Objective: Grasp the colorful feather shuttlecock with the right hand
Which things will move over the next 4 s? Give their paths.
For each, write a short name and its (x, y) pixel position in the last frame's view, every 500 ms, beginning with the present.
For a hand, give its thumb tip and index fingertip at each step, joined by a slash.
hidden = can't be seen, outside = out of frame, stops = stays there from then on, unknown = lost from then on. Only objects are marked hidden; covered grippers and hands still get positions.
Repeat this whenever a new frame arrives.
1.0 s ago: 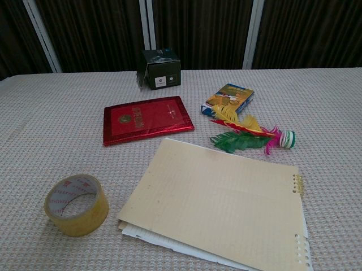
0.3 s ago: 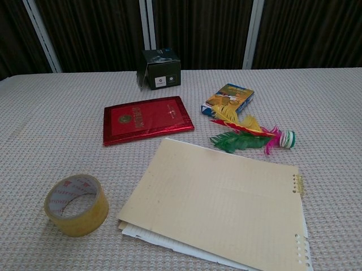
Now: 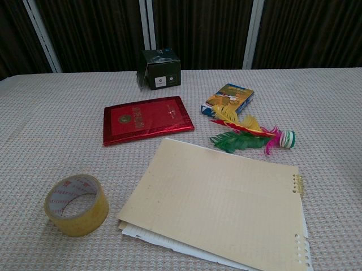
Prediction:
colorful feather shuttlecock: (252, 133) (252, 133) (252, 133) (252, 133) (252, 133) (253, 134) (259, 125) (301, 92) (297, 89)
right robot hand: outside (330, 150)/(311, 111) (292, 151)/(274, 118) (266, 150)/(250, 122) (247, 148)/(236, 125) (238, 142)/(235, 129) (242, 129)/(244, 116) (305, 97)/(312, 93) (341, 91)/(335, 78)

